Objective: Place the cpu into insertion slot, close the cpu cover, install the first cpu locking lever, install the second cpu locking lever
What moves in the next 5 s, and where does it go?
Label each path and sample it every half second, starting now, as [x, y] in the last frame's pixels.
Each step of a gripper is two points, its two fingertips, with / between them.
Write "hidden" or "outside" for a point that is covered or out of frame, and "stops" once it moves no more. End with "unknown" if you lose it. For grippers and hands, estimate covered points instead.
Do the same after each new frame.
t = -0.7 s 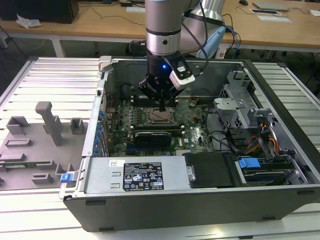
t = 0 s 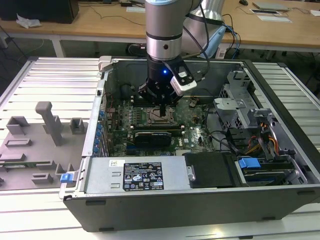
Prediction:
gripper: [163, 115]/[162, 115] [162, 116]/[162, 116] [161, 116]/[161, 116] [161, 116]/[161, 116] [160, 118]/[160, 118] [159, 119]/[159, 119] [157, 118]/[157, 118] [156, 119]/[156, 119] [155, 121]/[155, 121] [154, 121]/[154, 121] [152, 122]/[152, 122]

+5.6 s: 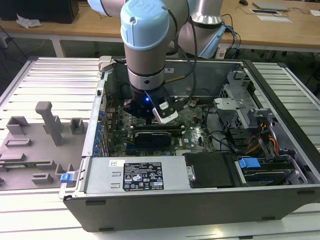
gripper: [149, 123]/[149, 123] [147, 124]/[146, 124] [147, 124]/[146, 124] [147, 124]/[146, 125] [147, 124]/[146, 124] [147, 121]/[146, 121] [149, 120]/[148, 120] [156, 120]/[156, 120] [161, 120]/[161, 120] [162, 117]/[162, 117] [162, 114]/[162, 114]

